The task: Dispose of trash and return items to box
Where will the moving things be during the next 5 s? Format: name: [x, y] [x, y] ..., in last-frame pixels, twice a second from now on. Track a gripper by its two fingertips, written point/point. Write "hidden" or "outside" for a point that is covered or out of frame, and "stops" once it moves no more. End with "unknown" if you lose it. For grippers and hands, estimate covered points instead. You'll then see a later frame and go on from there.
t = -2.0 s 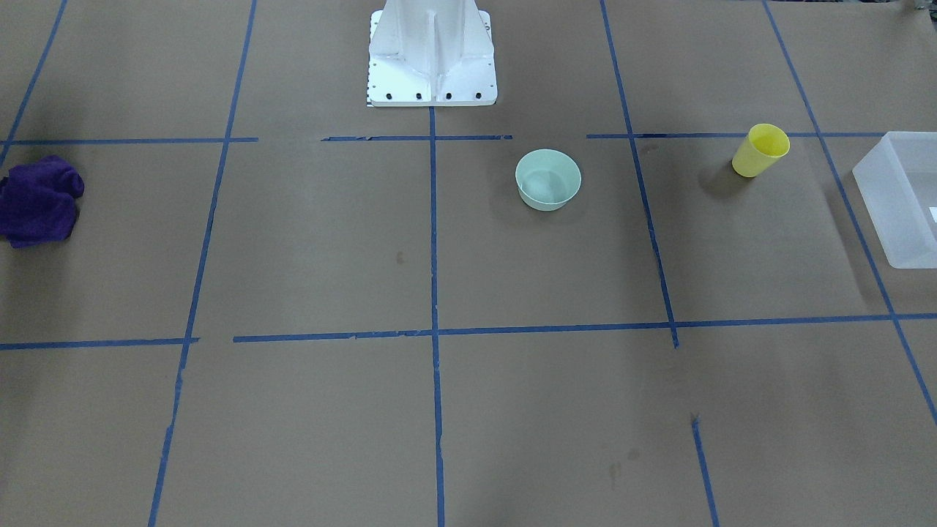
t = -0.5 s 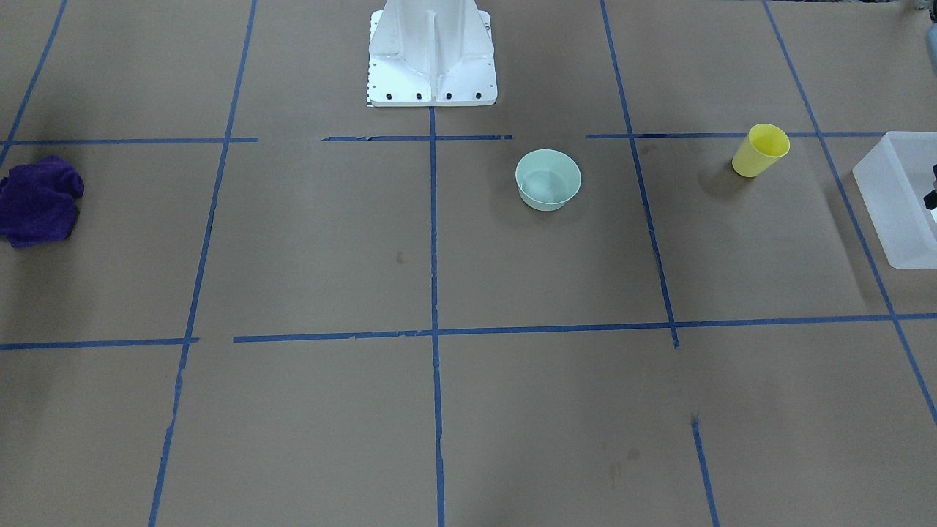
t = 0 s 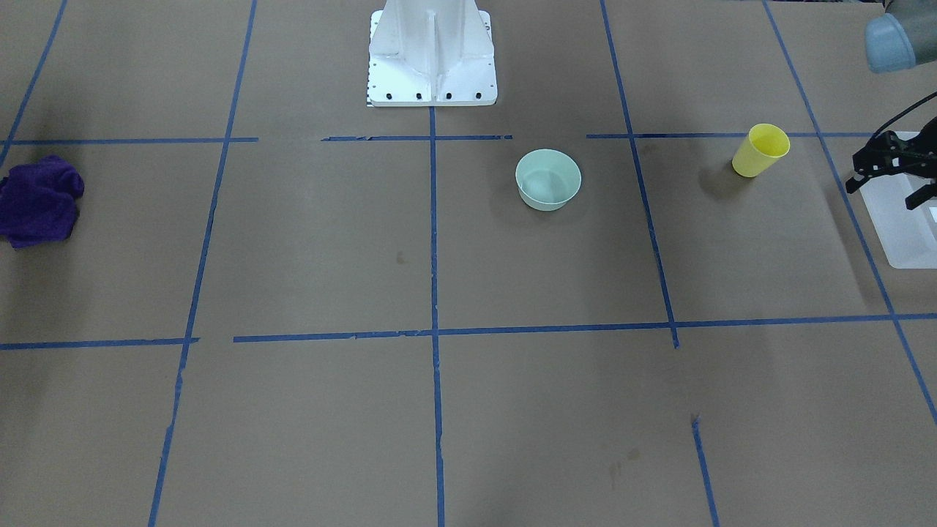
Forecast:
yellow cup: [760, 151] [760, 151] [760, 151] [760, 151] [760, 151] [760, 150] [760, 149] [775, 142] [796, 133] hidden hidden
robot's left gripper: [906, 205]/[851, 190] [850, 163]/[805, 152] [817, 154]/[775, 148] [814, 149]/[772, 145] [809, 147]/[768, 143] [799, 148]/[759, 143] [778, 155]/[763, 153] [773, 159]/[771, 159] [798, 143]/[796, 142] outside outside

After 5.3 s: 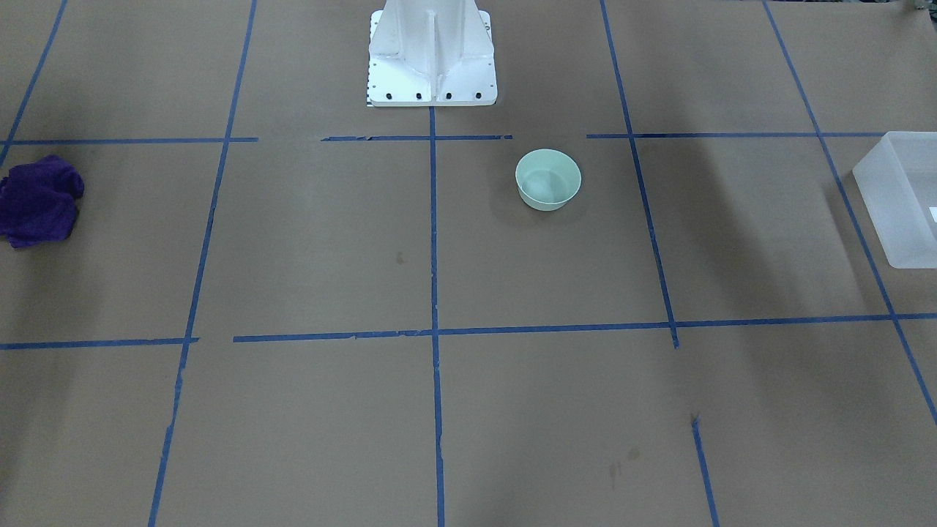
robot's left gripper: outside outside outside outside outside outside outside outside/[886, 180] [816, 194]/[763, 180] [708, 183]/[659, 178] [632, 174]/[588, 179]
robot's right gripper: outside outside outside outside outside outside [31, 221]/outside [43, 190]/outside [57, 188]/[7, 184] [33, 191]/[27, 191] [3, 185]/[1, 185]

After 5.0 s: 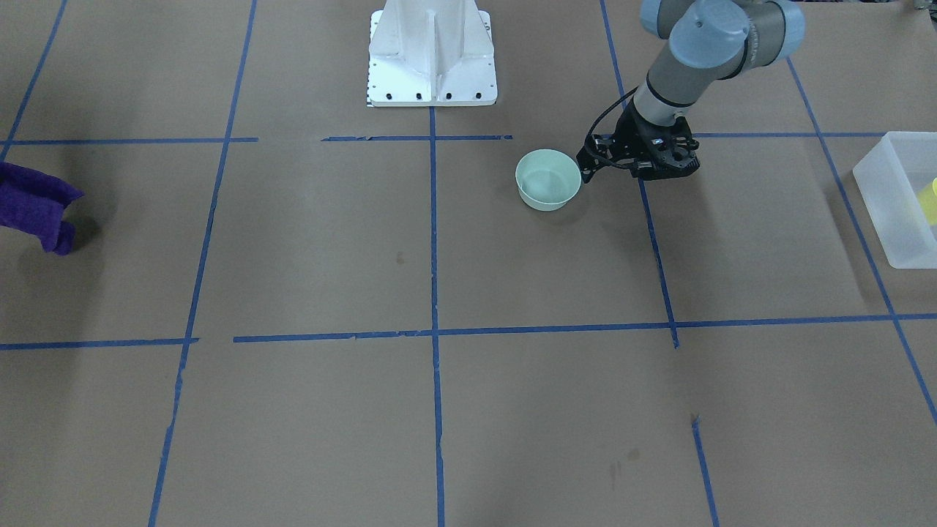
pale green bowl: [548, 179] [548, 179] [548, 179] [548, 180] [545, 183] [607, 184] [705, 184] [803, 184] hidden hidden hidden
robot's left gripper: [632, 174]/[587, 179] [593, 178]/[551, 185] [583, 183]/[555, 188] [573, 185]/[564, 187] [569, 184]/[567, 184] [594, 196]/[592, 196] [683, 195]/[681, 195] [835, 194]/[833, 194] outside outside outside
robot's right gripper: [2, 185]/outside outside outside outside outside outside outside outside outside outside outside

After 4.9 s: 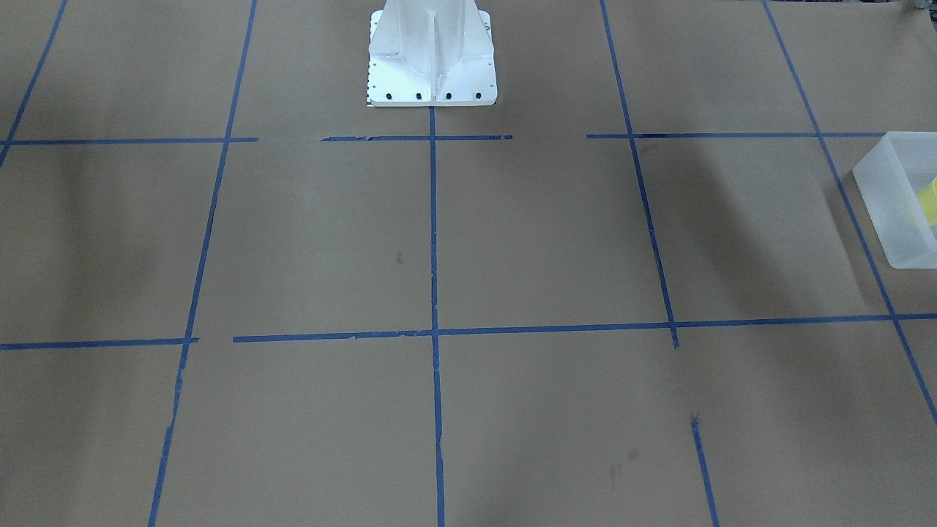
robot's left gripper: outside outside outside outside outside outside outside outside/[913, 167] outside/[915, 175] outside/[915, 175] outside/[916, 165]

